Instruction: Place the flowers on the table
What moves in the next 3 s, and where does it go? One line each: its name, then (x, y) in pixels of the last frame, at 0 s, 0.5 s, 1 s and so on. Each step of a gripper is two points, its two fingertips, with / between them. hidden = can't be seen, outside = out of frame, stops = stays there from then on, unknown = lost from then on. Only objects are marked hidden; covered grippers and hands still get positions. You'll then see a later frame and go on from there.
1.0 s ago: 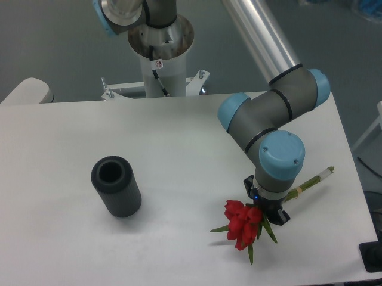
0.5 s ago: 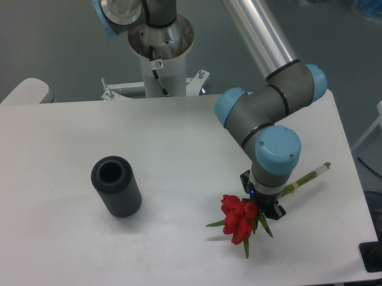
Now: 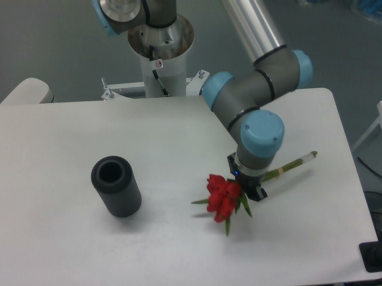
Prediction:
red tulip bouquet: (244, 190) (217, 167) (210, 173) (202, 179) (195, 185) stops
gripper: (243, 190)/(241, 188) (217, 167)/(216, 164) (195, 170)/(189, 147) (206, 176)/(198, 147) (244, 193)/(232, 164) (282, 219)/(266, 189) (285, 229)/(267, 199)

